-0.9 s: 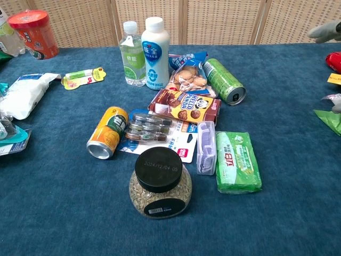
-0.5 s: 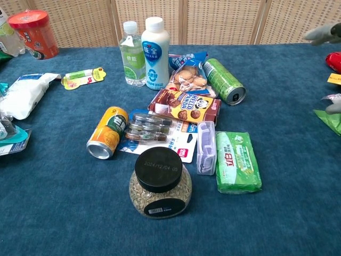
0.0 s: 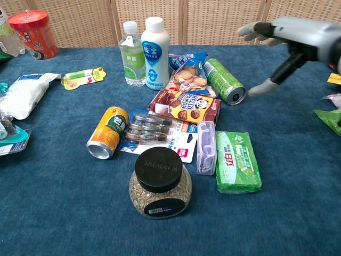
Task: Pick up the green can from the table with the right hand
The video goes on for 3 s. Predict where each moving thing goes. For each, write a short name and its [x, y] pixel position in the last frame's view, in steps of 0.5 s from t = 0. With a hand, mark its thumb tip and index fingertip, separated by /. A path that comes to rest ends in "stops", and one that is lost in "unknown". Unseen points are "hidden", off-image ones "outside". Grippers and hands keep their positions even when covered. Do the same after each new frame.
green can: [224, 82] [224, 82] [225, 81] [231, 76] [232, 77] [233, 72] [243, 51]
five-fingered robot hand: [249, 93]/[238, 33] [216, 90]/[211, 41] [221, 94]/[217, 48] [241, 93]/[234, 51] [231, 91]/[225, 55] [230, 86]/[231, 58] [239, 66]/[243, 36]

